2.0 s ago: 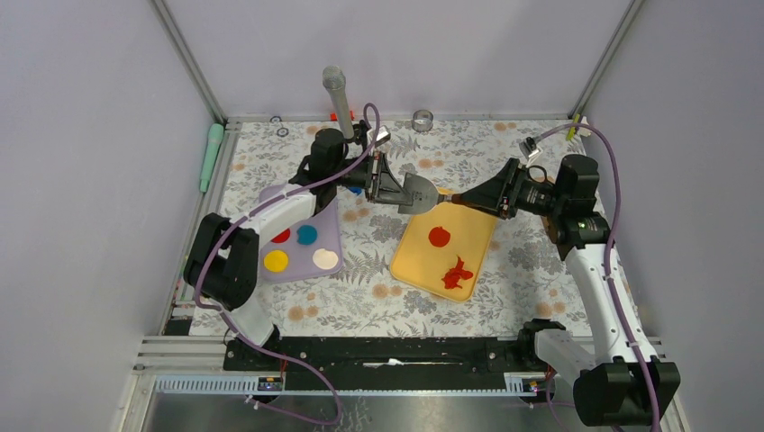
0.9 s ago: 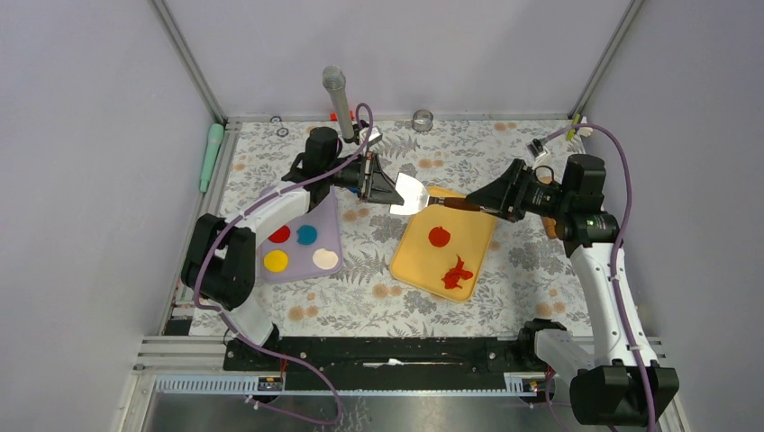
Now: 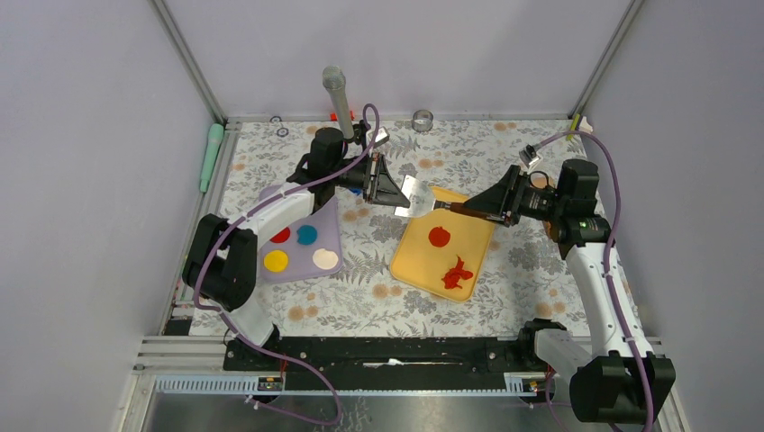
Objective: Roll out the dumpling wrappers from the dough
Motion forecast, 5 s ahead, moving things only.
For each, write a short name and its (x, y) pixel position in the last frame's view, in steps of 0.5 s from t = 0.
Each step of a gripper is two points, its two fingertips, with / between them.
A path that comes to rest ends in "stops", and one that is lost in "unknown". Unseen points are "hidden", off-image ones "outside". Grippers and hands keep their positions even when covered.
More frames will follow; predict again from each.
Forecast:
metal scraper with wooden handle: (434, 203) (434, 203) (434, 203) (434, 203) (439, 210) (458, 236) (469, 253) (468, 255) (463, 252) stops
robot's left gripper: (411, 203)/(411, 203) (411, 203)/(411, 203) (411, 203)/(411, 202) (411, 202)/(411, 202) (410, 205)/(415, 199) (380, 213)/(405, 207) (384, 233)/(410, 227) (393, 234)/(419, 227) stops
robot's right gripper: (464, 203)/(469, 210) (465, 205)/(468, 210) (465, 206)/(468, 210) (465, 208)/(467, 211) (466, 210)/(470, 214) (489, 234)/(495, 241) (486, 255)/(490, 264) (486, 256)/(490, 264) (477, 255)/(481, 263) (476, 256)/(480, 264) (477, 261)/(481, 270)

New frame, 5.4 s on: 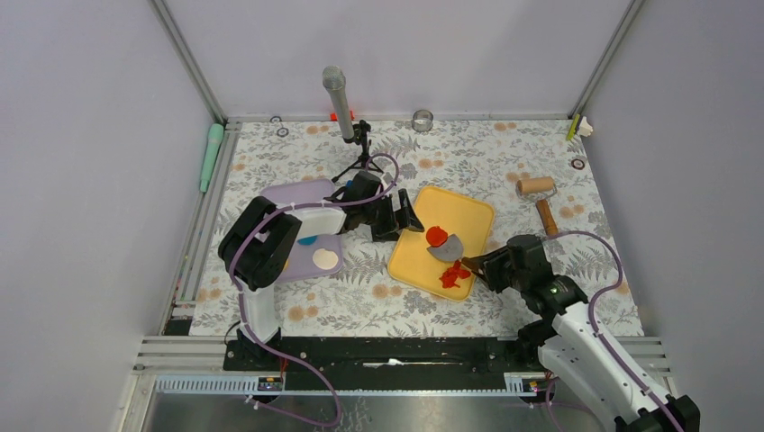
red dough scraps: (455, 274) (464, 271) (476, 267) (477, 263) stops
robot's left gripper: (400, 238)/(424, 229) (400, 252)/(424, 241) (412, 265)/(437, 254) (407, 262)/(431, 250) (395, 231)/(422, 220) (398, 230)/(424, 218) (401, 225)/(427, 214) (403, 225)/(428, 213) (406, 225)/(431, 215) stops

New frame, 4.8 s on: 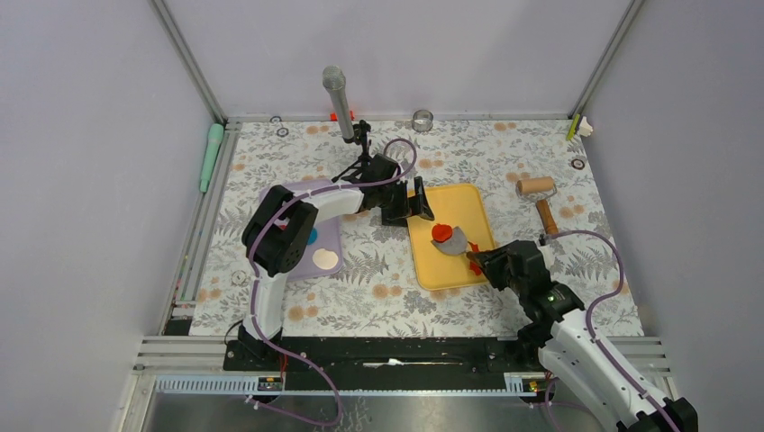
robot's left gripper: (408, 225)/(433, 218) (409, 225)/(435, 219) (410, 226)/(435, 220) (410, 226)/(435, 220) (410, 226)/(436, 220) (410, 226)/(436, 220) (410, 226)/(436, 220) (410, 226)/(436, 220) (398, 234)/(426, 230) (364, 232)/(393, 225) (334, 229)/(355, 224)

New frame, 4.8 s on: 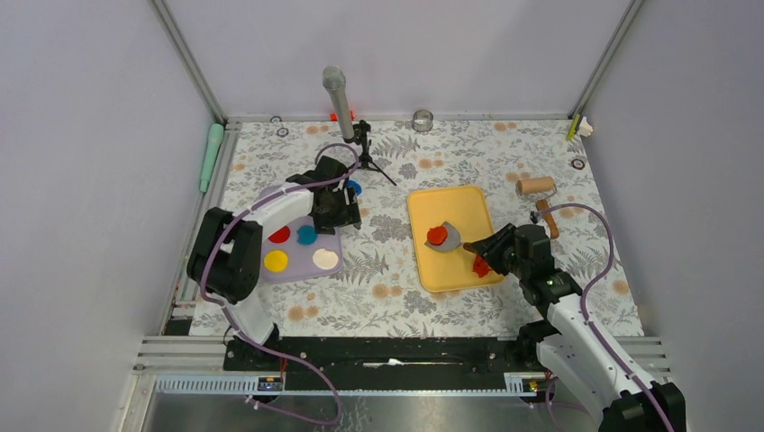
metal scraper with wooden handle: (456, 243) (456, 243) (455, 242) (447, 232) (419, 226) (388, 240) (377, 238) (377, 236) (377, 238) (381, 238) (385, 239)
orange-red dough wrapper: (437, 235) (437, 236) (436, 234) (425, 226) (396, 223) (363, 242) (352, 241) stops
purple tray: (300, 232) (303, 233) (312, 241) (323, 252) stops
dark red dough wrapper: (279, 234) (282, 235) (291, 240) (302, 248) stops
blue dough wrapper: (307, 235) (310, 237) (318, 245) (328, 258) stops
yellow dough wrapper: (276, 260) (278, 262) (284, 268) (291, 277) stops
cream dough wrapper: (325, 259) (327, 261) (332, 273) (339, 289) stops
robot's left gripper: (334, 232)/(358, 226) (338, 227)/(346, 225) (354, 246)/(355, 246) (355, 258)/(376, 258) (354, 221)/(376, 221) (346, 232)/(364, 230) (364, 232)/(376, 229) (367, 237)/(379, 233) (362, 236)/(374, 233) stops
robot's right gripper: (473, 244)/(478, 250) (473, 244)/(478, 250) (472, 245)/(478, 250) (470, 231)/(476, 237) (445, 223)/(451, 227) (402, 236)/(408, 239) stops

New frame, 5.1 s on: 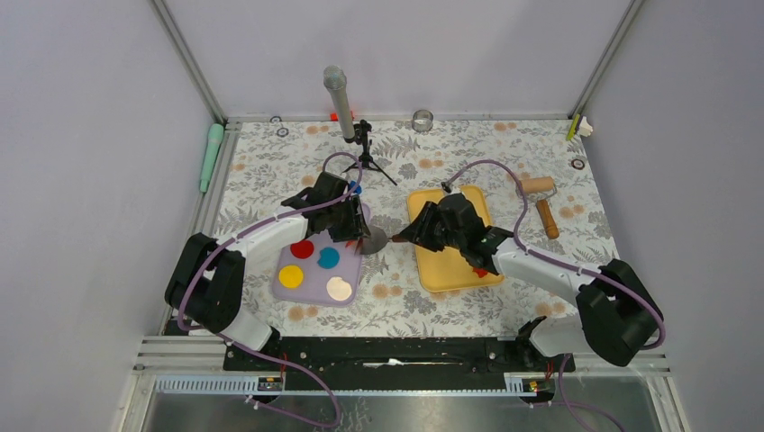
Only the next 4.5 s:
metal scraper with wooden handle: (387, 239) (410, 233) (421, 230) (421, 232) (421, 232) (421, 232) (421, 232) (426, 229) (455, 203) (472, 161)
robot's left gripper: (356, 237)/(369, 234) (359, 242)/(372, 239) (356, 253)/(369, 249) (369, 230)/(381, 226) (365, 227)/(378, 222) (365, 231)/(377, 227) (360, 236)/(372, 232) (347, 232)/(360, 229) (348, 215)/(364, 210) (346, 223)/(366, 218)
robot's right gripper: (401, 234)/(408, 237) (421, 234)/(429, 237) (431, 228)/(439, 230) (432, 228)/(441, 230) (433, 229)/(441, 231) (432, 229)/(441, 231) (433, 229)/(441, 231) (433, 229)/(442, 231) (469, 203)/(478, 207) (484, 143)/(489, 149)

